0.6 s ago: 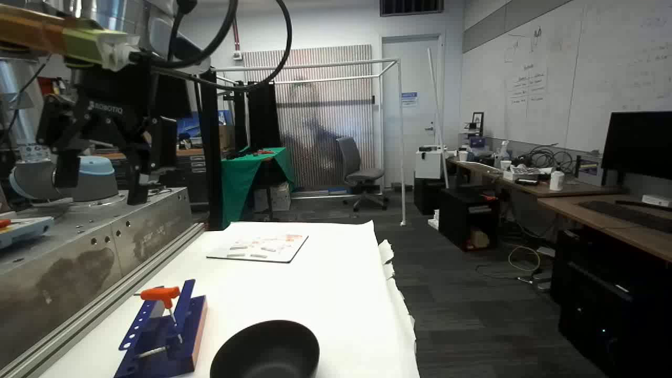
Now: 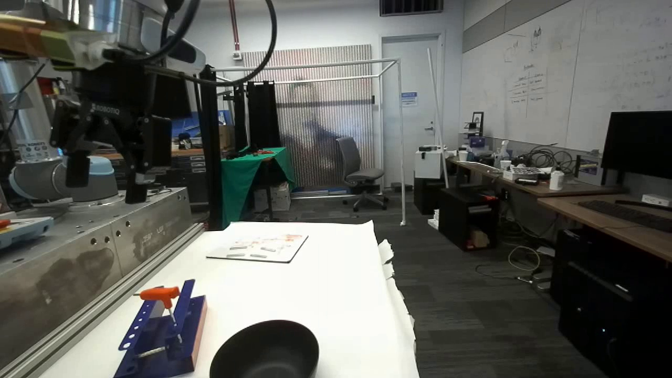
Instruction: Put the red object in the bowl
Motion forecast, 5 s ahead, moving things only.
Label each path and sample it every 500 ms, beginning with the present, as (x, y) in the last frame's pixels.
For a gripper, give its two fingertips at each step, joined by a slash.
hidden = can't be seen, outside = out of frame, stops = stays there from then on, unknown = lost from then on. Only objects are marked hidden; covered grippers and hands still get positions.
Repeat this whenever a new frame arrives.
red T-handle hex key: (163, 301) (163, 301) (163, 301) (163, 302) (162, 301) (162, 288) (151, 257) (166, 250) (221, 305) (233, 329) (244, 351)
gripper: (136, 203)/(81, 189) (133, 245)/(104, 237) (154, 286)/(138, 276) (158, 301)/(146, 291) (156, 307)/(149, 300) (157, 301)/(154, 299) (141, 253)/(138, 252) (159, 246)/(157, 247) (216, 305)/(213, 306) (229, 315)/(224, 317) (235, 293)/(218, 295)

